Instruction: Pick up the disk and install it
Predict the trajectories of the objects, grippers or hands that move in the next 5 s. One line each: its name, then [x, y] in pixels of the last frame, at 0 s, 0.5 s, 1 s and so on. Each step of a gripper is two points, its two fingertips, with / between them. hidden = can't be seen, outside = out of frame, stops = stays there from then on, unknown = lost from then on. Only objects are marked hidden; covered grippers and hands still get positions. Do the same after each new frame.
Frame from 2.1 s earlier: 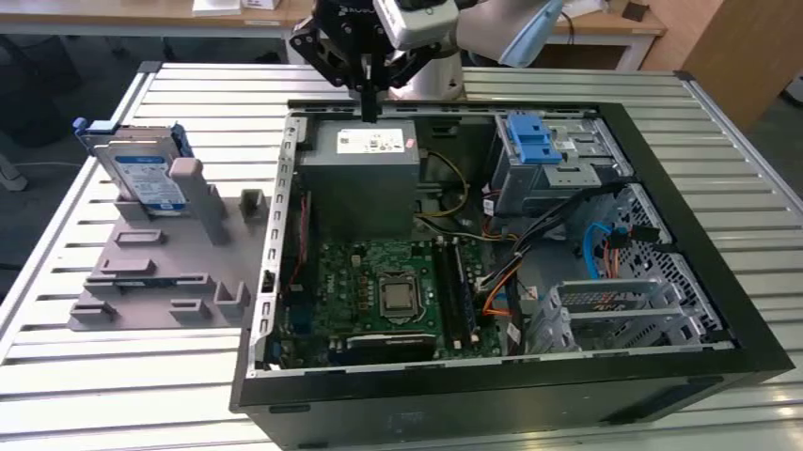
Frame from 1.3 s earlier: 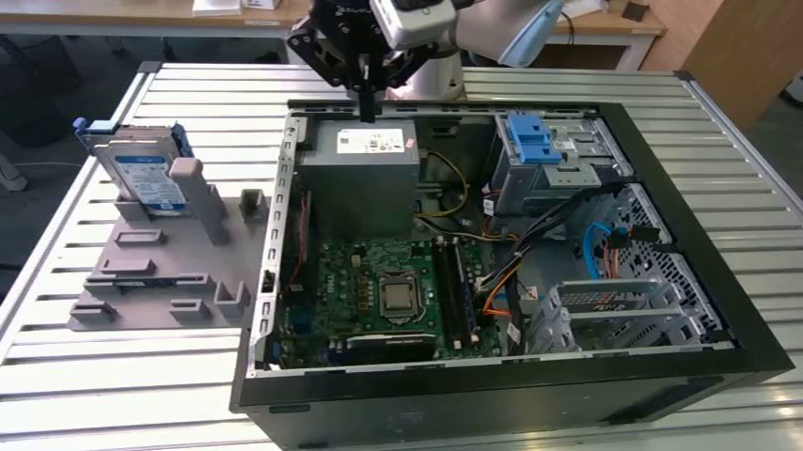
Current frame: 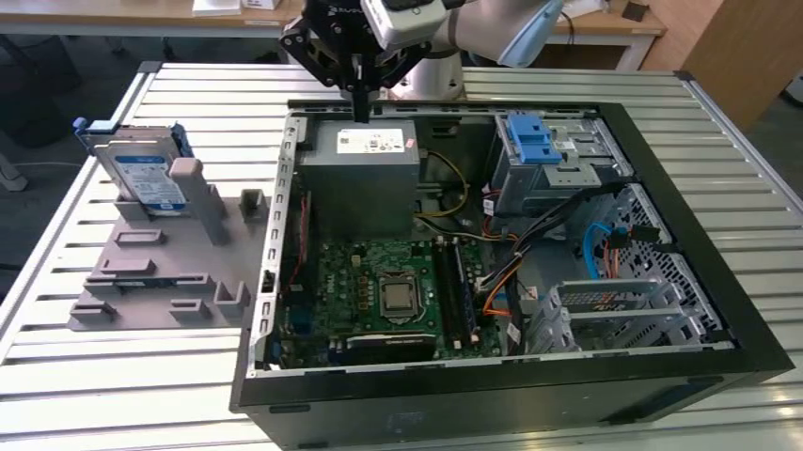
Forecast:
gripper: [364, 120]/[364, 120] [362, 120]/[361, 120] [359, 121]/[359, 121] [357, 121]/[356, 121] [354, 121]/[354, 121] [351, 121]/[351, 121] [348, 121]/[348, 121] [345, 120]/[344, 120] [342, 118]/[341, 118] [339, 116]/[338, 116] [334, 114]/[333, 114]

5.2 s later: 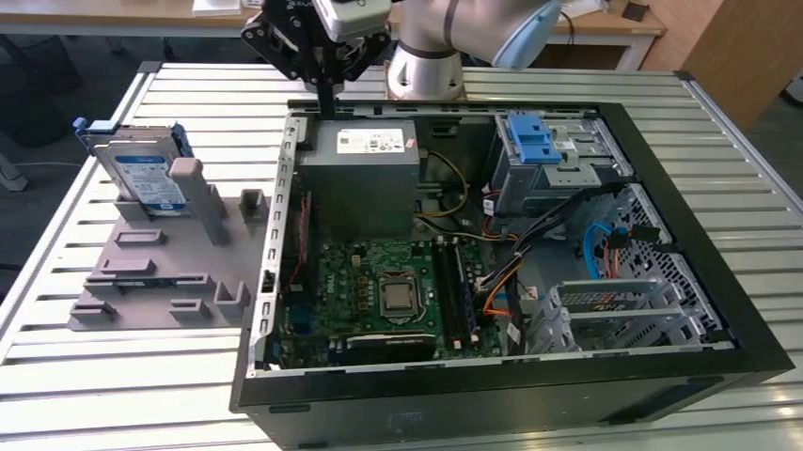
gripper: [331, 114]/[331, 114] [326, 113]/[326, 113] [322, 112]/[321, 112] [318, 112]/[317, 112] [313, 112]/[313, 112] [309, 111]/[308, 111] [304, 111]/[304, 111] [300, 111]/[299, 111] [295, 111]/[295, 111] [291, 111]/[290, 111] [286, 110]/[286, 110]

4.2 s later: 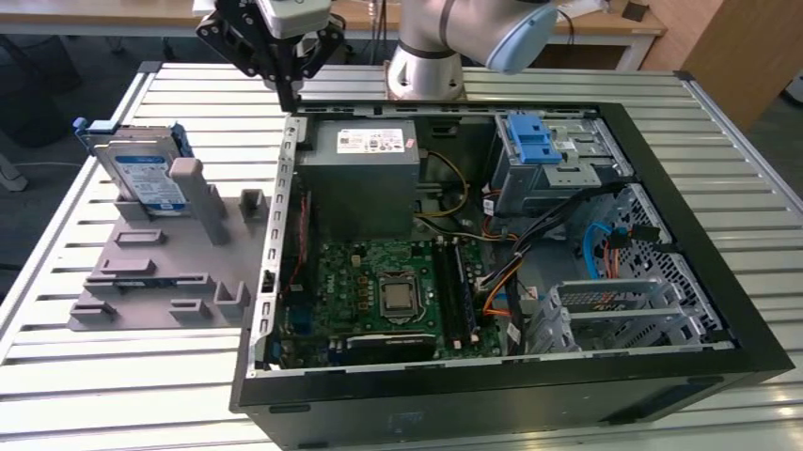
gripper: [294, 111]/[293, 111] [289, 110]/[288, 110] [284, 110]/[284, 110] [279, 110]/[279, 110] [274, 109]/[273, 109] [268, 109]/[267, 109] [262, 108]/[262, 108] [257, 108]/[256, 108] [251, 107]/[250, 107] [245, 107]/[244, 107] [240, 107]/[239, 107]

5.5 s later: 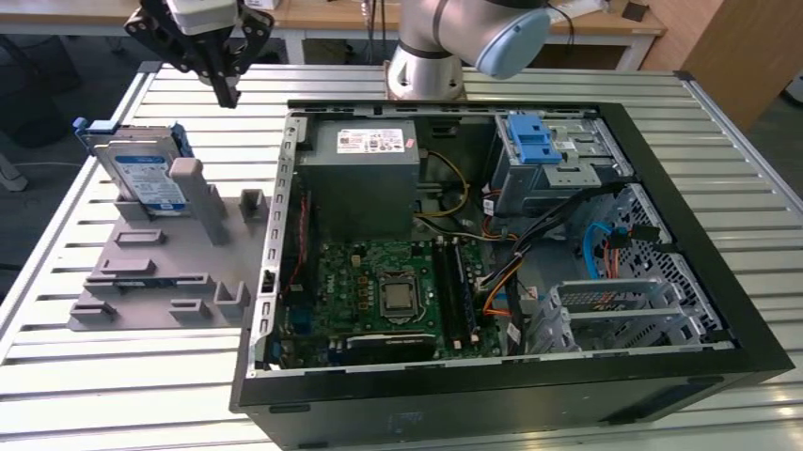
gripper: [234, 107]/[234, 107] [229, 107]/[228, 107] [224, 107]/[223, 107] [218, 107]/[218, 107] [212, 107]/[212, 106] [206, 106]/[206, 106] [200, 106]/[200, 106] [194, 106]/[194, 106] [189, 106]/[188, 106] [184, 106]/[183, 106] [179, 106]/[178, 106]

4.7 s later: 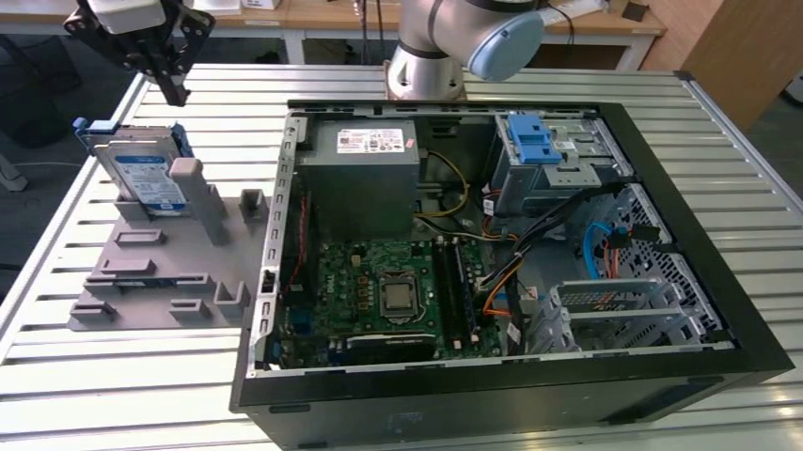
gripper: [182, 106]/[181, 106] [177, 105]/[176, 105] [172, 105]/[171, 105] [167, 106]/[166, 106] [162, 106]/[161, 106] [157, 106]/[156, 106] [152, 106]/[151, 106] [147, 106]/[146, 106] [143, 106]/[142, 106] [139, 107]/[138, 107] [133, 107]/[133, 107]

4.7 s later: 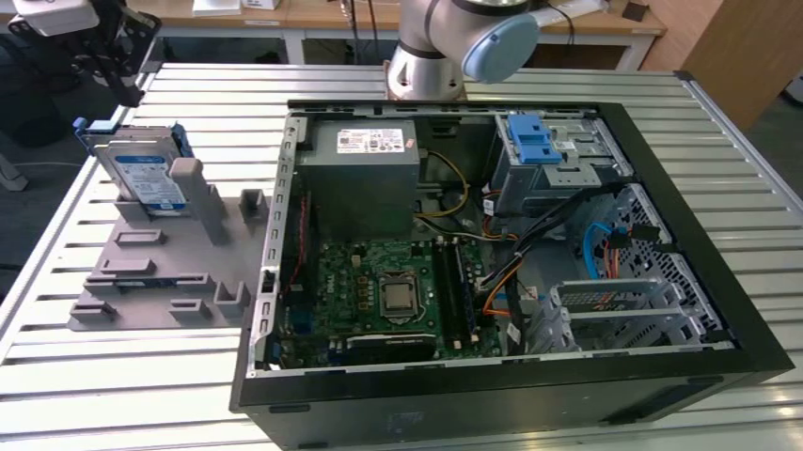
gripper: [136, 107]/[136, 107] [131, 107]/[131, 107] [125, 108]/[124, 108] [118, 108]/[117, 108] [113, 109]/[113, 108] [109, 109]/[108, 109] stops

